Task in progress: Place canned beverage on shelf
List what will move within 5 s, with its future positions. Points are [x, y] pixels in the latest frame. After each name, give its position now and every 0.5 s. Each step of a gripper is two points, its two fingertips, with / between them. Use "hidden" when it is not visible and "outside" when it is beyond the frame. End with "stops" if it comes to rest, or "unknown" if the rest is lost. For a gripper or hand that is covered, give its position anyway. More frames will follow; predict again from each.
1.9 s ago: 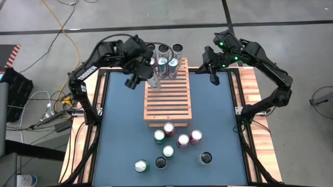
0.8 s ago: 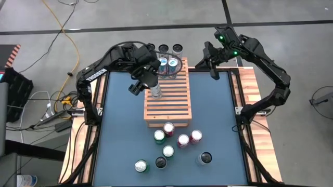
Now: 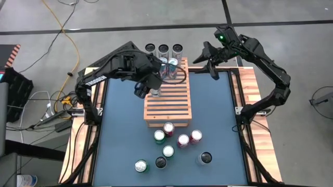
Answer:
robot's left gripper: [160, 75]/[155, 85] [162, 76]/[157, 88] [148, 79]/[151, 93] [142, 80]/[148, 91] [140, 83]/[148, 93] [143, 90]/[150, 99] [144, 86]/[153, 94] [147, 83]/[156, 89] [148, 81]/[157, 87] [150, 82]/[158, 87] [155, 85]/[161, 90]
robot's right gripper: [195, 72]/[193, 64] [186, 77]/[184, 68] [169, 88]/[164, 80] [160, 83]/[157, 75] [161, 83]/[158, 75] [161, 82]/[158, 74] [162, 81]/[159, 73] [163, 78]/[160, 70] [163, 78]/[160, 70] [164, 78]/[162, 71] [167, 76]/[165, 67]

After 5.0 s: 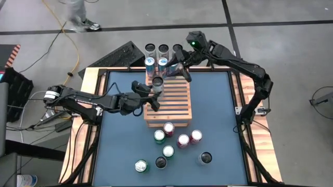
silver can with black lid: [158, 88] [160, 85] [152, 86] [149, 83] [147, 81] [149, 79] [158, 79] [159, 79] [156, 78] [151, 77] [149, 75]
slim blue can: [150, 68] [150, 68] [150, 68] [150, 68] [150, 68] [152, 67] [154, 66] [157, 64] stops
robot's left gripper: [155, 85]/[161, 90] [159, 82]/[162, 89] [151, 82]/[152, 89] [146, 77]/[146, 85] [146, 74]/[145, 81] [146, 75]/[144, 82] [157, 75]/[155, 82] [163, 80]/[162, 86] [154, 81]/[154, 88] [148, 73]/[149, 80] [148, 71]/[149, 78]
robot's right gripper: [167, 76]/[165, 67] [181, 69]/[178, 60] [183, 66]/[181, 57] [181, 63]/[180, 54] [180, 60]/[180, 51] [180, 59]/[180, 50] [180, 58]/[180, 49] [184, 55]/[184, 47] stops

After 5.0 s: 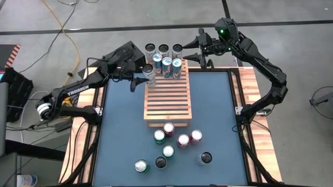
robot's left gripper: [148, 71]/[149, 78] [149, 70]/[150, 77] [148, 69]/[149, 77] [146, 71]/[148, 80] [133, 65]/[139, 73] [132, 68]/[138, 75] [132, 70]/[138, 76] [136, 67]/[140, 75] [132, 65]/[137, 72] stops
robot's right gripper: [183, 57]/[183, 48] [183, 58]/[183, 49] [184, 59]/[183, 51] [184, 60]/[184, 51] [175, 51]/[177, 44] [161, 64]/[161, 57] [156, 64]/[156, 52] [160, 62]/[160, 49] [149, 70]/[148, 57] [146, 75]/[145, 64] [147, 73]/[146, 62]

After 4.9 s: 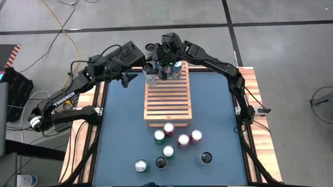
silver can with black lid: [149, 75] [149, 75] [149, 76] [160, 76] [171, 75] [179, 76] [179, 77] stops
robot's left gripper: [132, 67]/[137, 74] [132, 67]/[137, 73] [132, 67]/[137, 74] [132, 66]/[137, 73] [131, 64]/[137, 70] [131, 64]/[137, 70] [131, 64]/[137, 70] [131, 64]/[137, 70] [131, 65]/[137, 70] [131, 65]/[137, 71] [138, 63]/[143, 70]
robot's right gripper: [147, 72]/[146, 61] [148, 74]/[147, 63] [146, 77]/[145, 67] [151, 65]/[152, 56] [174, 71]/[176, 62] [178, 73]/[182, 66] [174, 76]/[178, 69] [175, 78]/[179, 70] [174, 79]/[179, 70] [176, 79]/[180, 70] [181, 76]/[186, 67]

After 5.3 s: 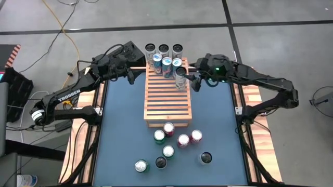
robot's left gripper: [139, 62]/[144, 69] [138, 61]/[143, 67] [138, 61]/[143, 68] [138, 61]/[143, 68] [140, 61]/[144, 68] [141, 58]/[146, 65] [143, 59]/[148, 66] [143, 59]/[148, 66] [143, 59]/[148, 66] [144, 62]/[148, 69] [160, 78]/[161, 85]
robot's right gripper: [184, 75]/[189, 66] [188, 85]/[191, 78] [185, 84]/[186, 83] [183, 83]/[183, 82] [184, 81]/[184, 80] [182, 88]/[182, 88] [183, 80]/[183, 80] [178, 86]/[178, 86] [180, 84]/[180, 84] [183, 85]/[183, 85] [185, 88]/[185, 88]

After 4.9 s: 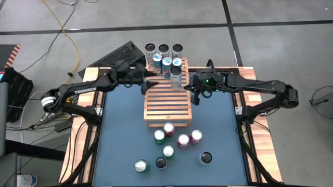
robot's left gripper: [157, 74]/[159, 82] [167, 83]/[168, 89] [167, 81]/[168, 84] [168, 82]/[169, 83] [169, 83]/[169, 85] [154, 66]/[156, 69] [155, 55]/[160, 66] [161, 56]/[163, 67] [156, 55]/[158, 66] [157, 59]/[158, 64] [158, 62]/[159, 64]

